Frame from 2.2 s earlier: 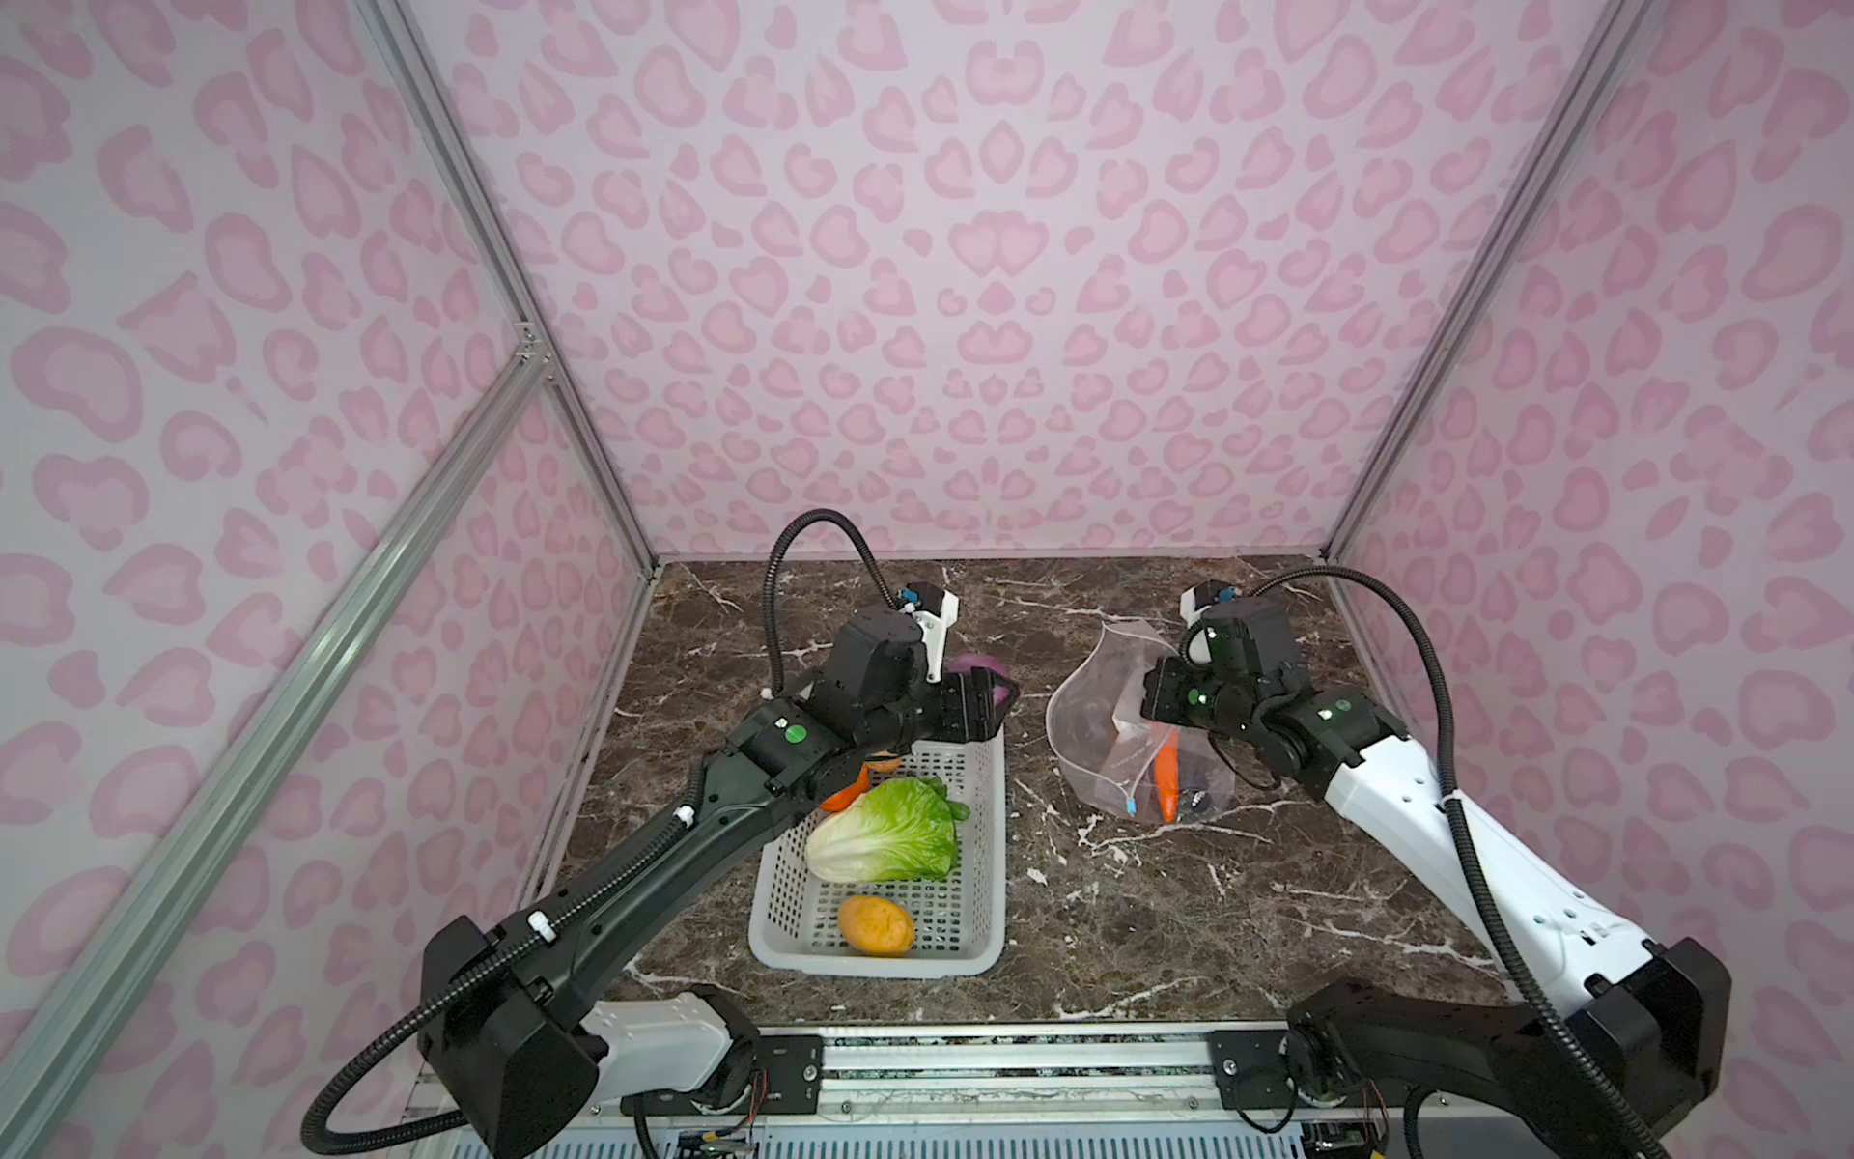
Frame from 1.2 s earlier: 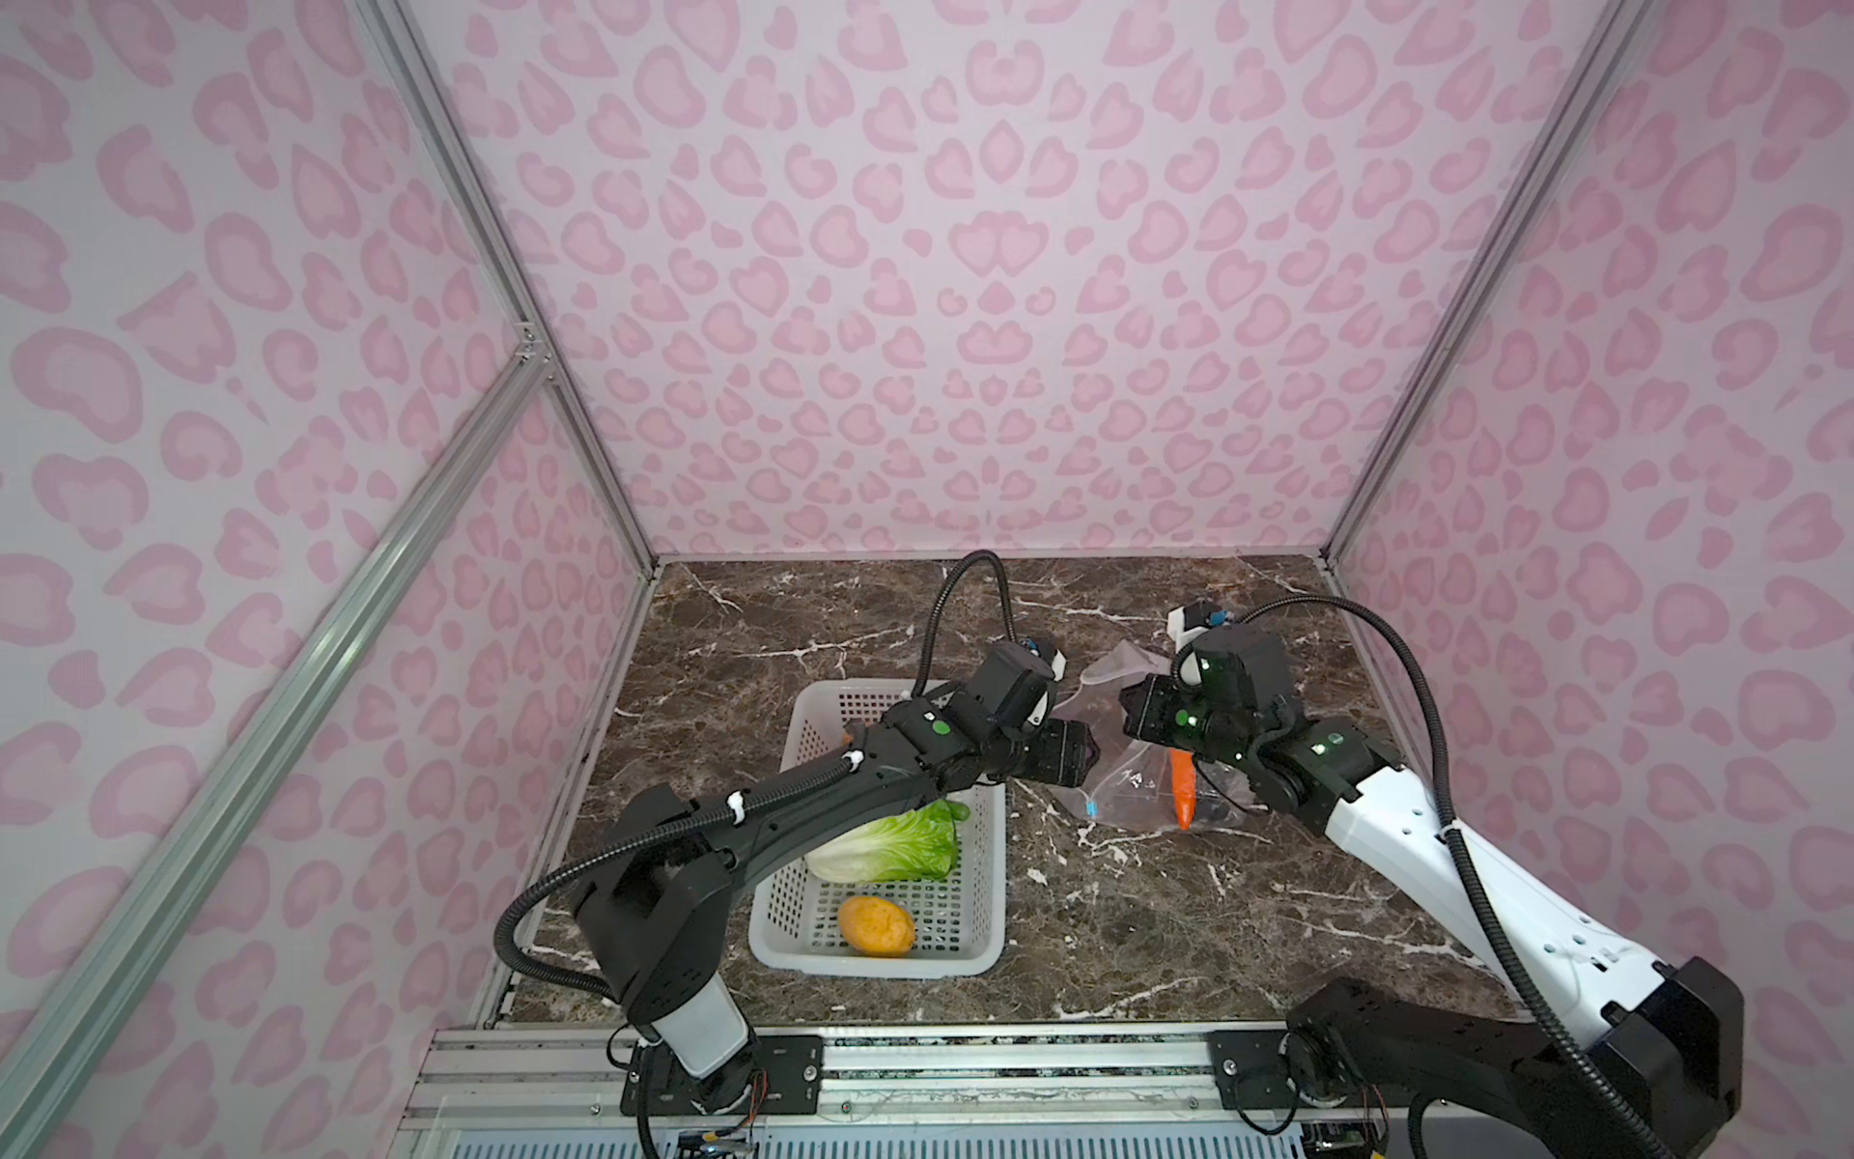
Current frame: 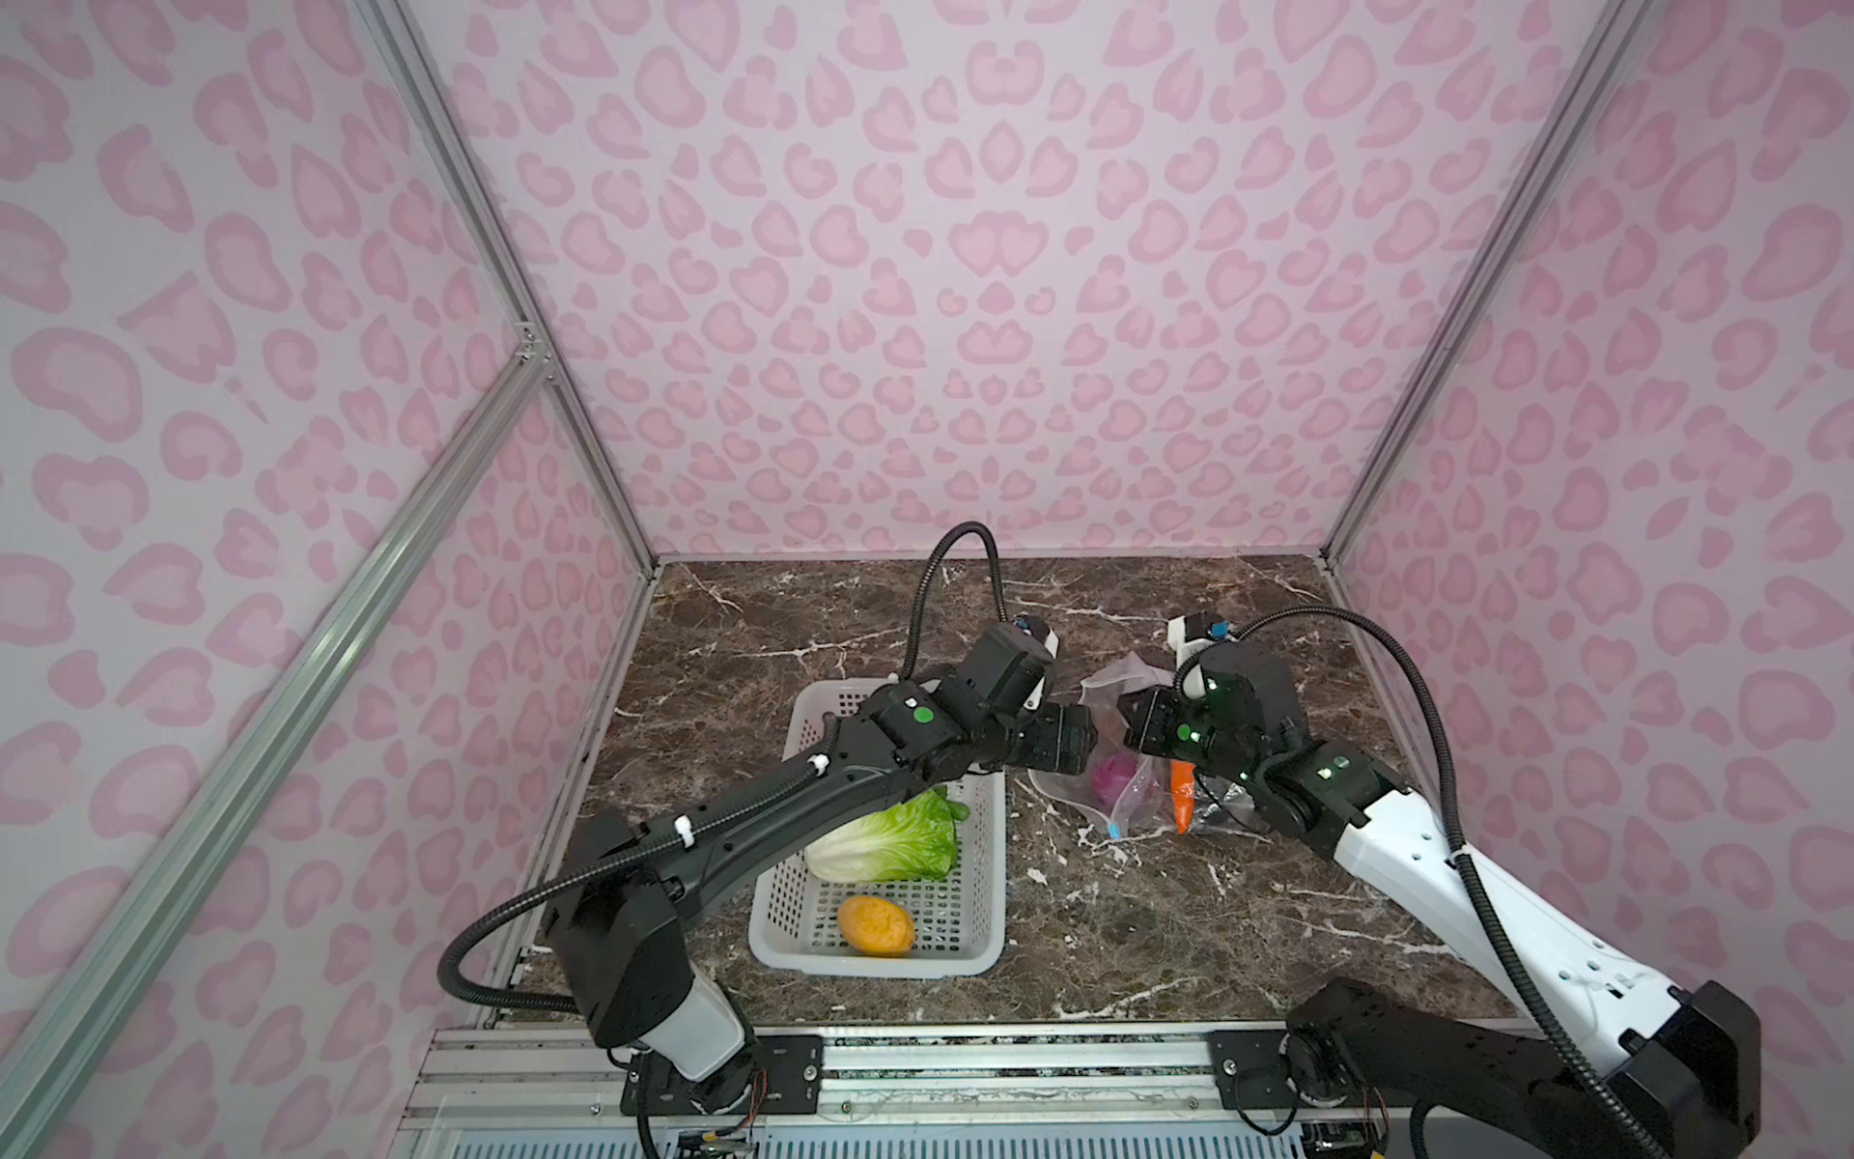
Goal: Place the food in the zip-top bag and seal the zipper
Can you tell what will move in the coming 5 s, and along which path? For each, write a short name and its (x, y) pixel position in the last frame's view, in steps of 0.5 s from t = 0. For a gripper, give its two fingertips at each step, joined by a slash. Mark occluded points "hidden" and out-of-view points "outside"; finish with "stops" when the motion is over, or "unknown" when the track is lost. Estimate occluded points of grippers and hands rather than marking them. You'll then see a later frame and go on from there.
tan potato: hidden hidden (872, 750) (877, 755) (898, 760) (915, 764) (926, 766) (933, 768) (931, 772) (927, 774) hidden
robot's left gripper: (1032, 729)/(1096, 738) (913, 709)/(983, 712) (837, 710)/(904, 699) (846, 731)/(908, 720) (904, 735)/(959, 721) (894, 729)/(951, 720) (910, 756)/(966, 751) (919, 750)/(973, 748) (924, 750)/(957, 750) (913, 734)/(951, 733) (904, 772)/(958, 769)
robot's right gripper: (1119, 702)/(1119, 702) (1121, 703)/(1122, 703) (1112, 709)/(1112, 709) (1124, 717)/(1124, 717) (1133, 719)/(1133, 719) (1139, 723)/(1139, 724) stops

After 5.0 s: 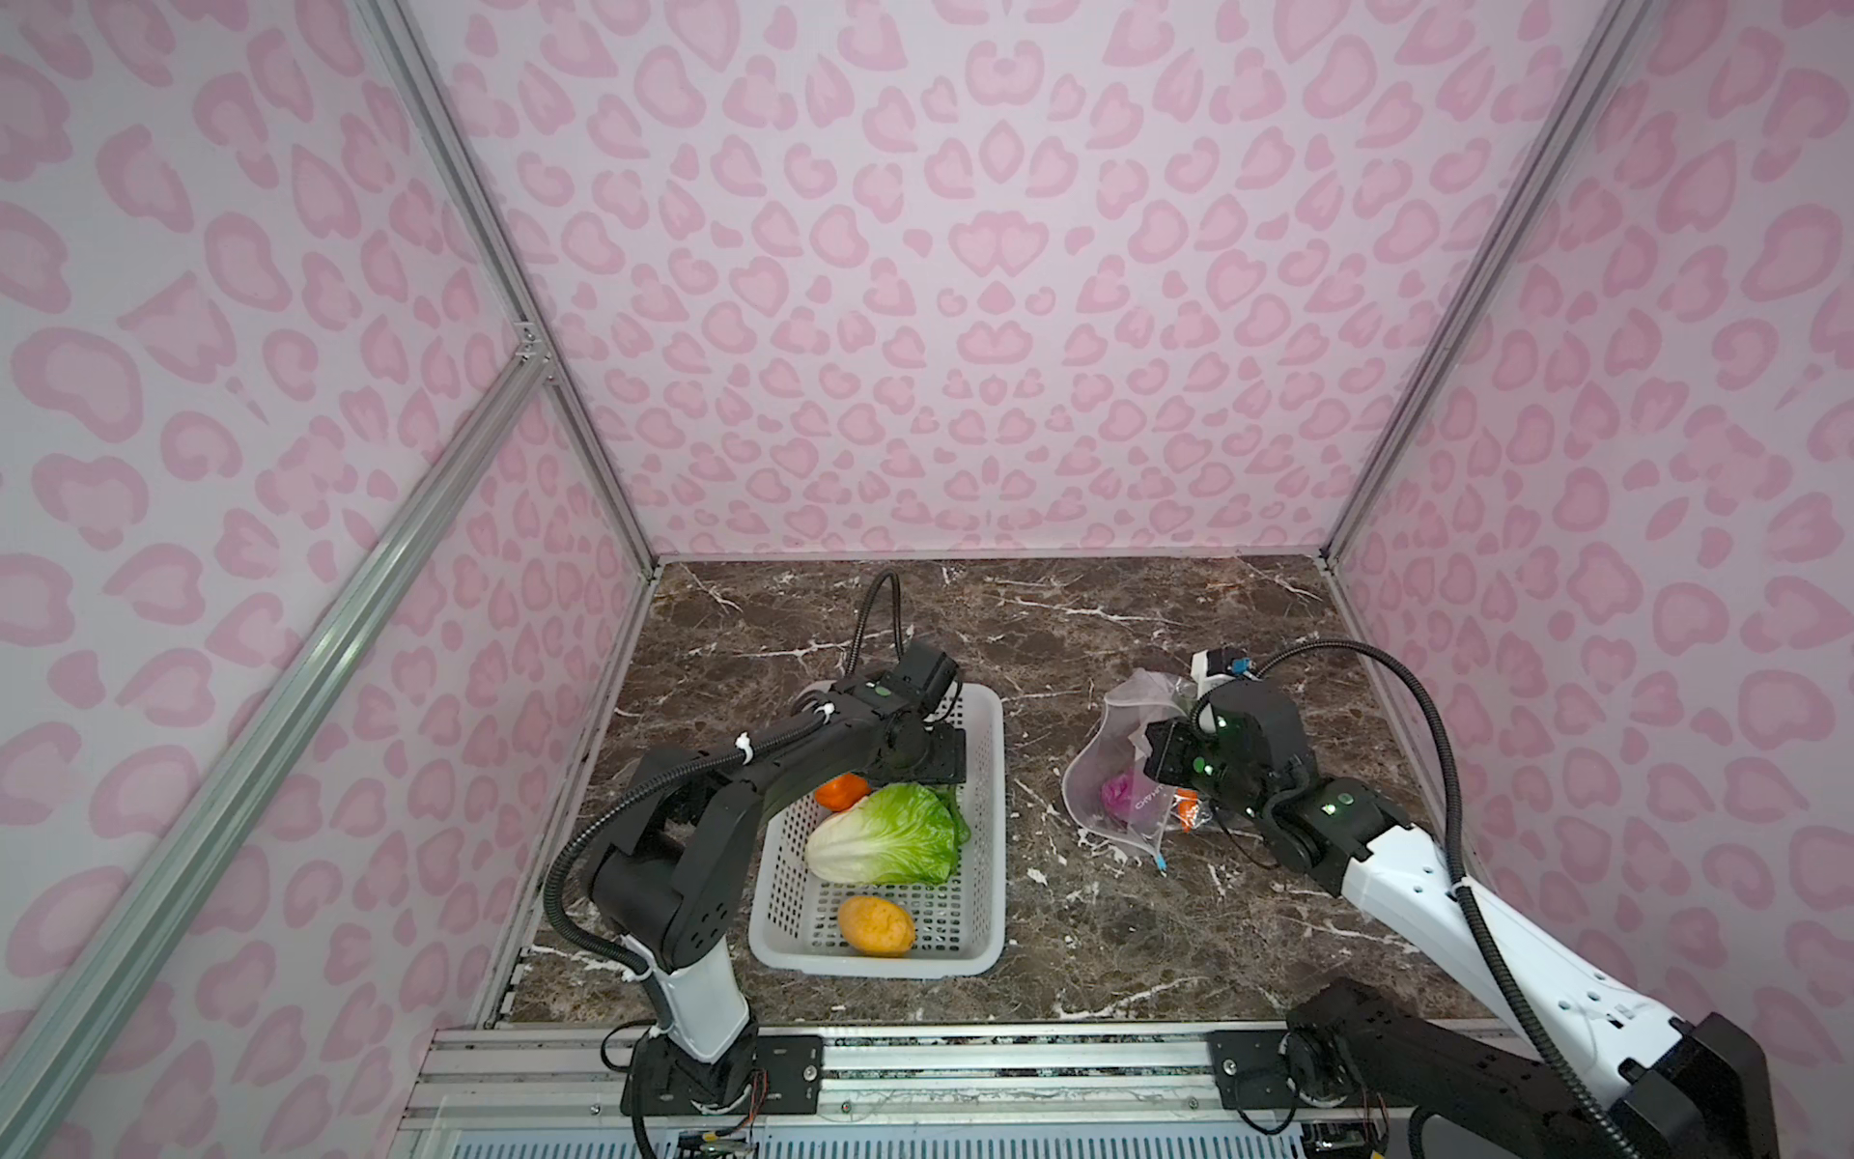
tan potato: hidden hidden hidden hidden (927, 752) (944, 731) (1054, 755) (1101, 788) (1086, 777) (1086, 785) (1092, 793)
robot's left gripper: (904, 772)/(958, 769) (907, 764)/(962, 763) (895, 739)/(950, 740) (913, 739)/(941, 739) (908, 726)/(937, 726) (928, 694)/(958, 692) (1059, 719)/(1086, 723) (1109, 760)/(1137, 766) (1087, 742)/(1118, 744) (1084, 755)/(1114, 755) (1086, 763)/(1116, 762)

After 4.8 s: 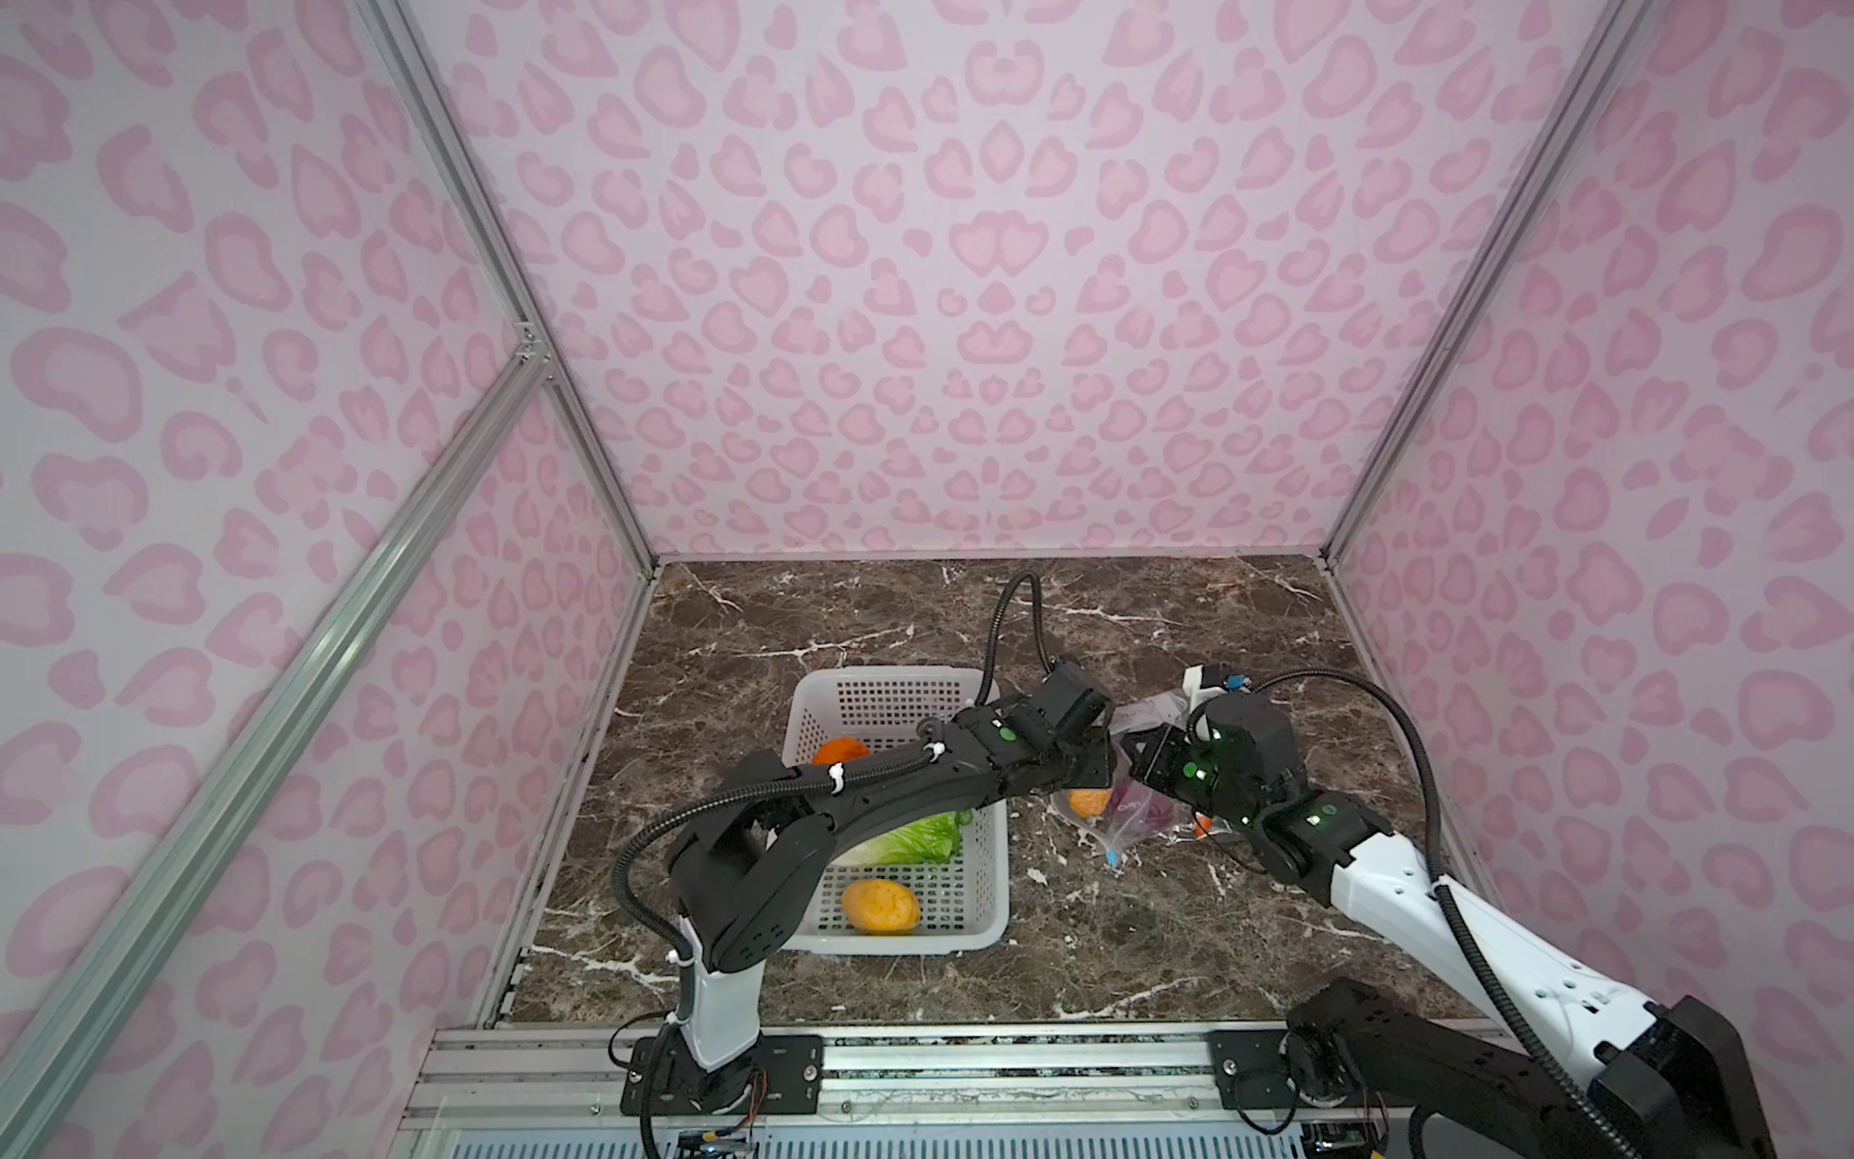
clear zip-top bag: (1144, 774) (1144, 777) (1148, 777) (1157, 774) (1168, 762) (1160, 721) (1172, 714) (1172, 753) (1159, 757) stops
purple onion: (1133, 803) (1136, 806) (1143, 807) (1150, 808) (1156, 803) (1126, 767) (1162, 773) (1170, 817) stops
orange carrot: (1202, 803) (1205, 803) (1209, 803) (1211, 803) (1202, 797) (1146, 735) (1191, 754) (1214, 799) (1204, 803) stops
tan potato: (1089, 788) (1095, 800) (1108, 796) (1118, 794) (1123, 782) (1108, 734) (1152, 720) (1163, 764) (1157, 774) stops
robot's left gripper: (1084, 762)/(1115, 761) (1085, 766)/(1123, 764) (1084, 761)/(1126, 761) (1042, 773)/(1086, 780) (1086, 783)/(1086, 783) (1079, 706)/(1079, 706) (1086, 685)/(1086, 685) (1093, 726)/(1093, 726) (1009, 707)/(1083, 714) (873, 795)/(951, 803) (822, 883)/(901, 882)
robot's right gripper: (1123, 740)/(1124, 740) (1127, 740)/(1128, 740) (1133, 740)/(1134, 740) (1151, 734)/(1151, 735) (1157, 733)/(1158, 733) (1190, 678)/(1190, 678) (1203, 656)/(1204, 656) (1203, 683)/(1203, 683) (1172, 700)/(1172, 700) (1161, 702)/(1162, 702) (1149, 704)/(1149, 705)

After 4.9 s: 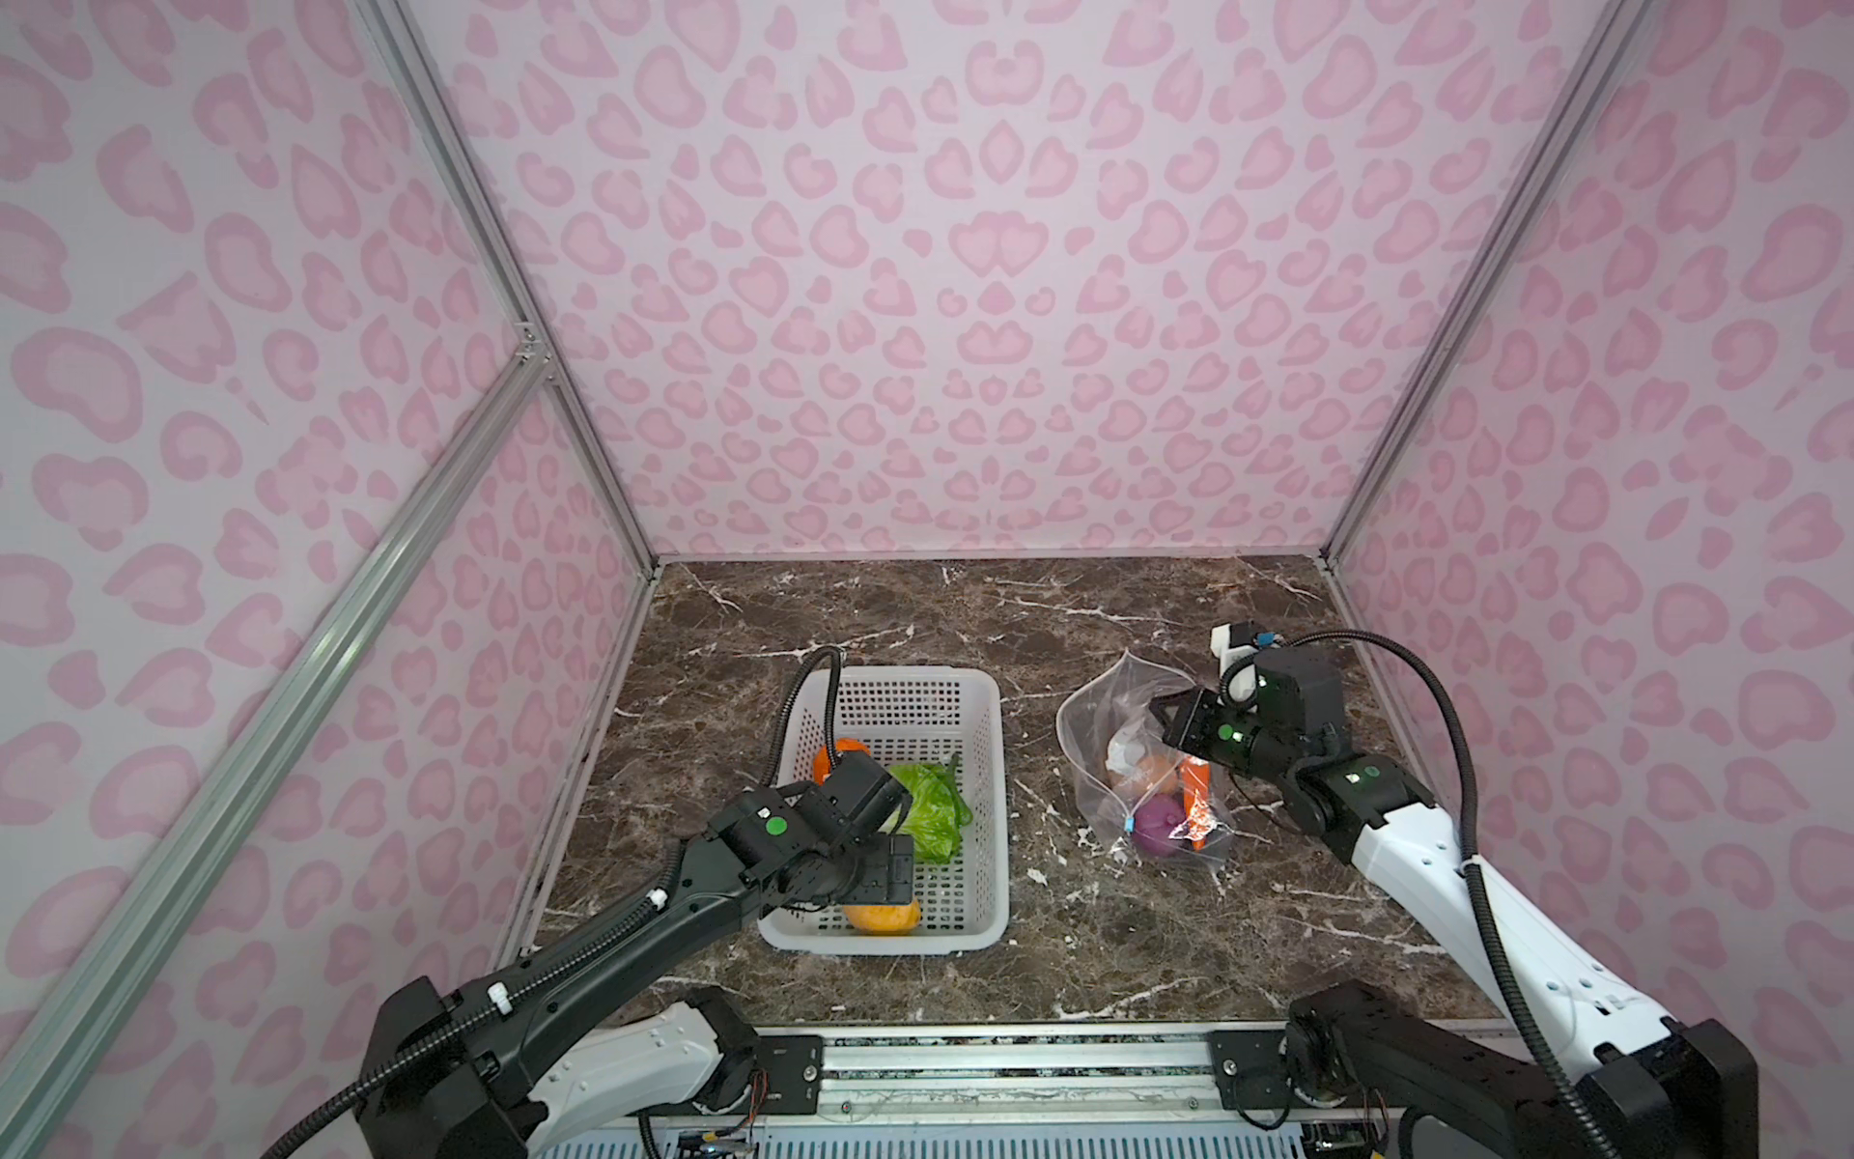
yellow-orange mango: (881, 907) (881, 907) (885, 908) (890, 909) (895, 891) (901, 863) hidden hidden hidden hidden (1092, 801)
robot's left gripper: (823, 874)/(902, 874) (836, 903)/(913, 900) (851, 907)/(928, 905) (857, 907)/(924, 906) (863, 880)/(923, 879) (866, 849)/(928, 848) (898, 790)/(952, 786) (1038, 723)/(1085, 731) (1100, 733)/(1145, 748) (1073, 755)/(1123, 772) (1060, 749)/(1132, 770)

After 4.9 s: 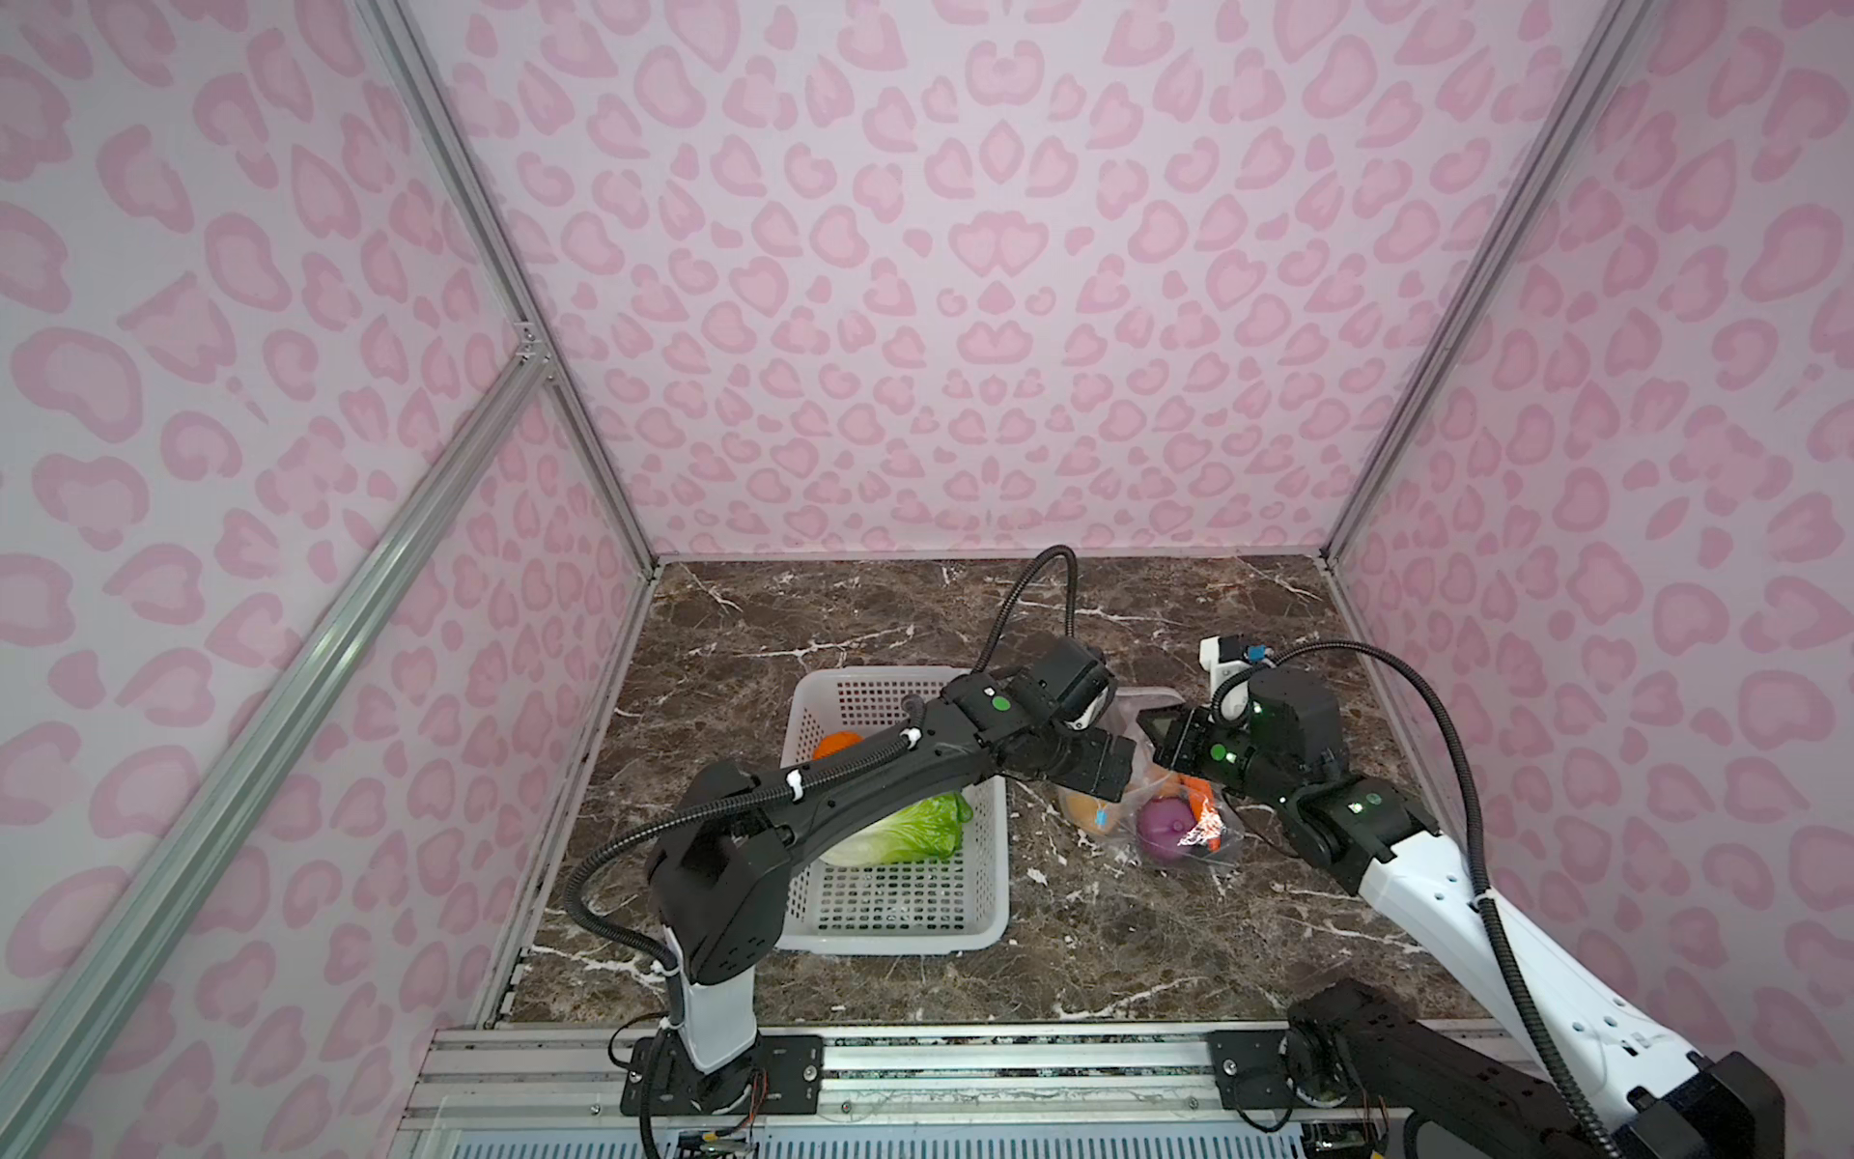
small orange pumpkin: (840, 756) hidden (843, 768) (843, 768) (845, 766) (849, 762) (853, 759) (857, 756) (868, 748) (911, 736) (956, 725)
robot's left gripper: (1058, 755)/(1129, 777) (1043, 720)/(1116, 738) (889, 722)/(964, 726) (799, 741)/(874, 734) (814, 752)/(881, 744) (833, 766)/(897, 756) (834, 757)/(899, 748) (846, 754)/(897, 747) (848, 742)/(895, 735) (851, 718)/(898, 710) (912, 708)/(958, 702)

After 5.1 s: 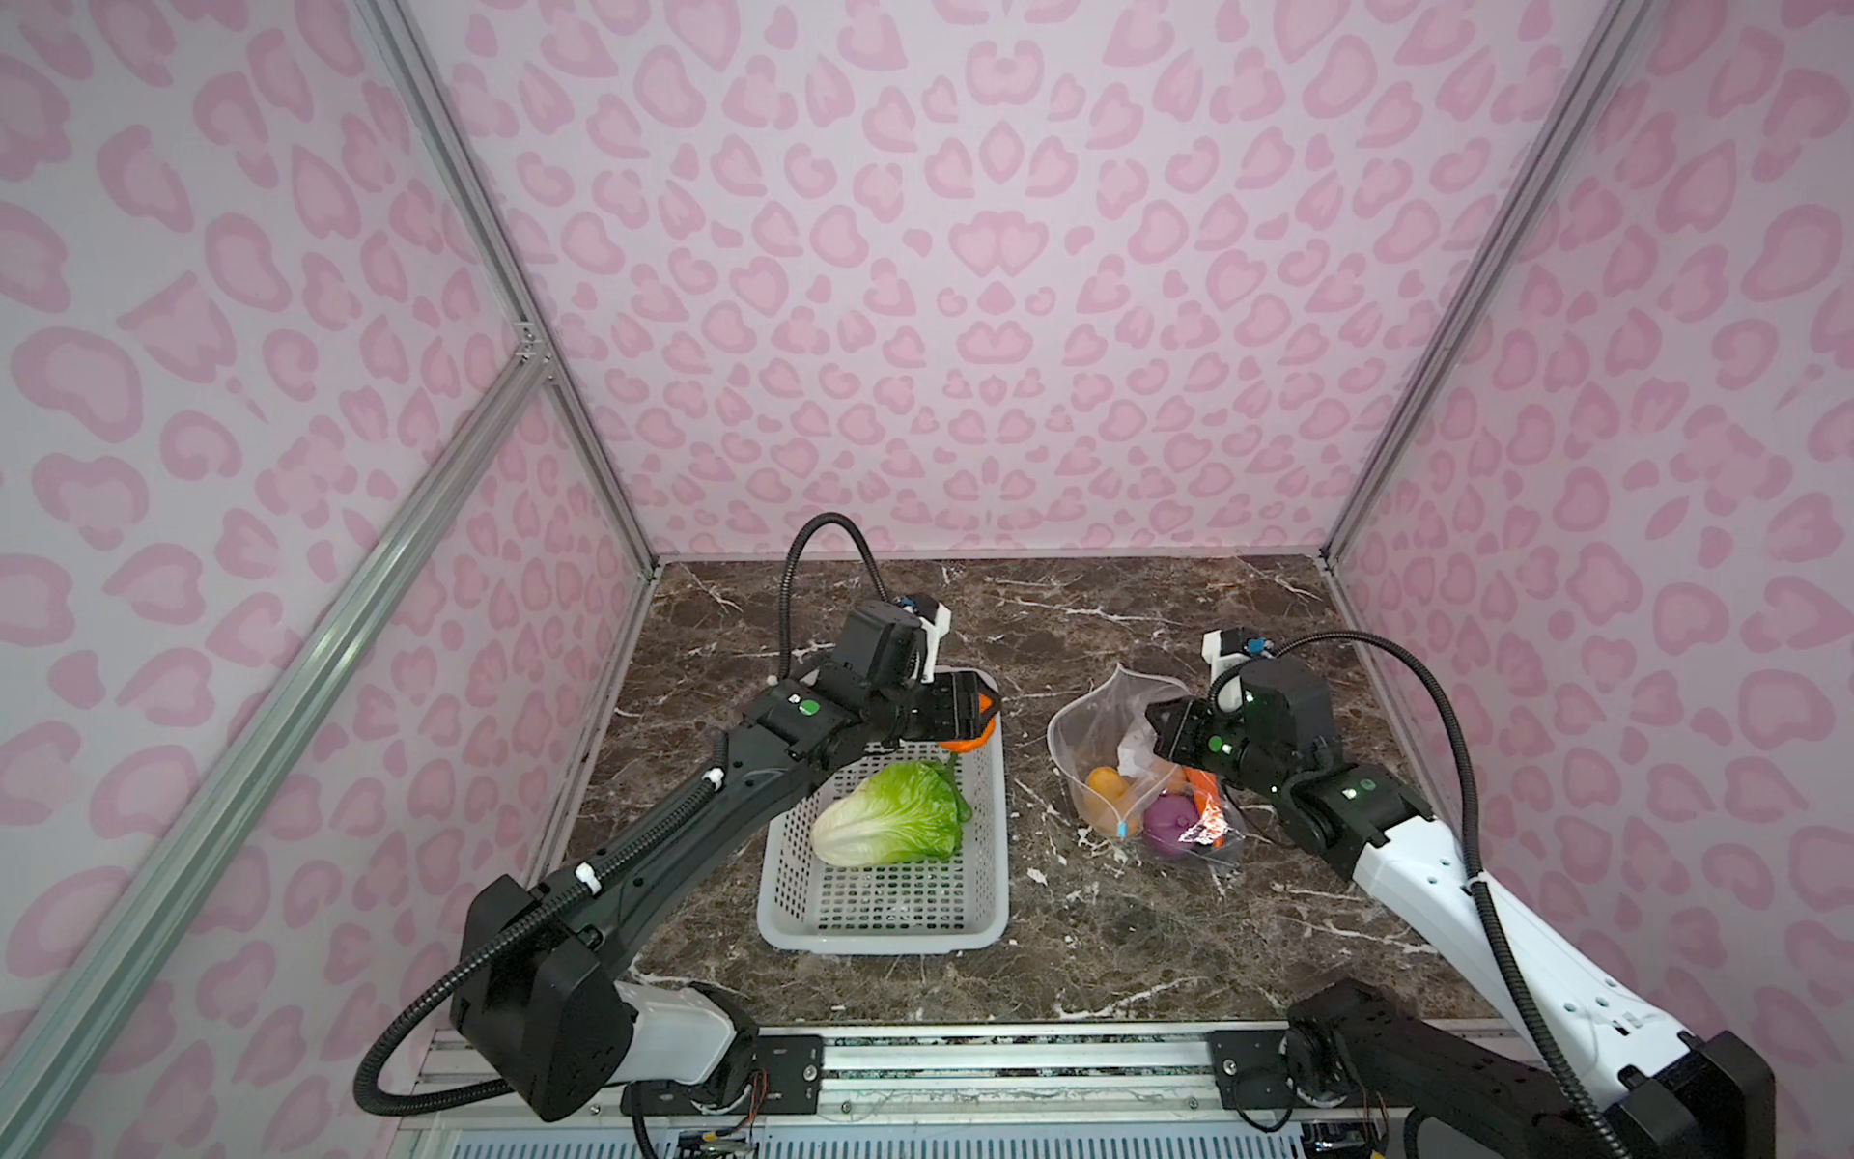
clear zip-top bag: (1144, 771) (1151, 771) (1153, 774) (1153, 777) (1150, 777) (1149, 774) (1151, 771) (1139, 753) (1126, 738) (1144, 757) (1155, 770)
purple onion: (1170, 823) (1174, 823) (1176, 823) (1173, 823) (1176, 823) (1180, 824) (1182, 826) (1143, 810) (1103, 793) (1150, 812) (1181, 823)
orange carrot: (1205, 806) (1209, 806) (1211, 809) (1211, 811) (1211, 811) (1215, 811) (1217, 810) (1170, 796) (1125, 781) (1184, 791) (1220, 797)
yellow-orange mango: (1107, 791) (1111, 799) (1116, 808) (1118, 817) (1118, 814) (1118, 811) (1119, 809) (1097, 792) (1071, 778) (1097, 797) (1112, 810)
small orange pumpkin: (968, 721) (1097, 752) (1109, 762) (1095, 771) (1101, 777) (1105, 779) (1110, 780) (1099, 765) (1084, 756) (1107, 778) (1120, 793)
robot's left gripper: (955, 706)/(1000, 704) (1102, 740)/(1146, 751) (1095, 736)/(1142, 747) (1078, 747)/(1132, 758) (1082, 737)/(1152, 751) (1027, 711)/(1099, 726) (1053, 742)/(1066, 744) (1058, 703)/(1058, 703) (1069, 696)/(1069, 696) (1075, 731)/(1075, 731) (1003, 679)/(1045, 686)
robot's right gripper: (1148, 710)/(1149, 710) (1152, 712)/(1153, 712) (1154, 715)/(1155, 715) (1144, 718)/(1145, 719) (1144, 716)/(1145, 716) (1152, 712)/(1152, 712) (1156, 713)/(1156, 713) (1179, 681)/(1180, 681) (1197, 664)/(1198, 664) (1181, 690)/(1182, 690) (1174, 694)/(1174, 694)

